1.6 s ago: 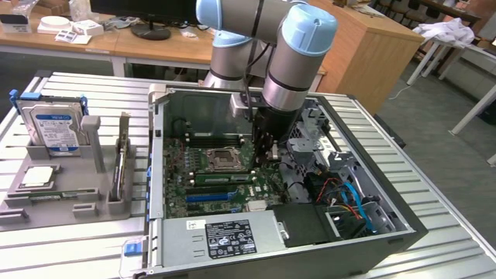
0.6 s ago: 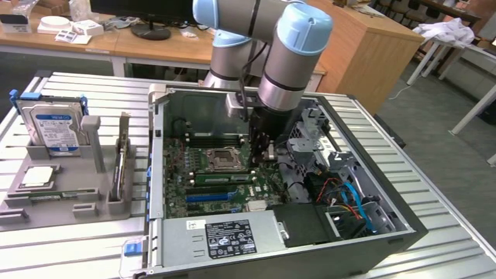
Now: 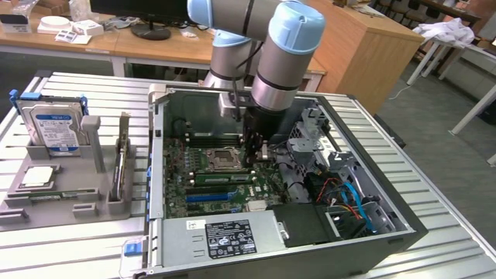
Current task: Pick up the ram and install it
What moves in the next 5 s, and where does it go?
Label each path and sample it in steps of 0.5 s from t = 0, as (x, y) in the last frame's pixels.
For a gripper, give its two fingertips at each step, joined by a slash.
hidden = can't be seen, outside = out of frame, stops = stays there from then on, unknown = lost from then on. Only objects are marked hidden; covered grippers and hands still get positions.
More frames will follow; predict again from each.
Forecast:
gripper: (246, 166)/(246, 167) (242, 167)/(242, 167) (237, 167)/(237, 167) (232, 167)/(232, 167) (227, 167)/(227, 167) (223, 167)/(223, 167) (220, 167)/(220, 167) stops

